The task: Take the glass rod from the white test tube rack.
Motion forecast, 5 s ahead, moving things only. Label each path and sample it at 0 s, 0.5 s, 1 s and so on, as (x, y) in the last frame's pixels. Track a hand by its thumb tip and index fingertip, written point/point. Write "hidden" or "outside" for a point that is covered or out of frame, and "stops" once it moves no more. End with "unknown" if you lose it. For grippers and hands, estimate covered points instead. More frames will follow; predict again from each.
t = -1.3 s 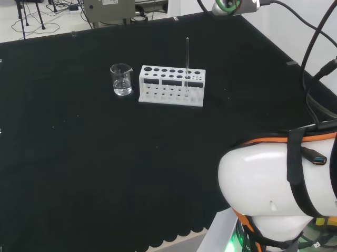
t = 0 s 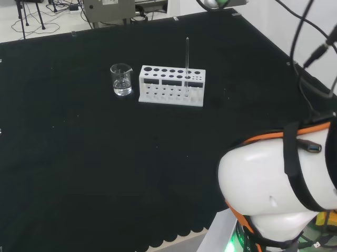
robot hand: outside outside outside (206, 18)/(174, 12) (211, 19)/(178, 14) (216, 33)/(183, 27) (216, 41)/(183, 36) (215, 49)/(183, 45) (214, 57)/(183, 54) (213, 56)/(184, 53) (211, 55)/(184, 52)

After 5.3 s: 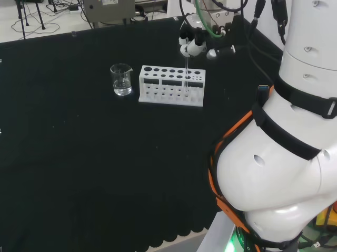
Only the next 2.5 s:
glass rod: (187, 67) (186, 65) (186, 57) (185, 47) (184, 40) (183, 32)
robot hand: (211, 55)/(184, 51) (209, 55)/(184, 49) (207, 47)/(184, 39) (205, 40)/(182, 31) (207, 30)/(182, 20) (208, 19)/(182, 8)

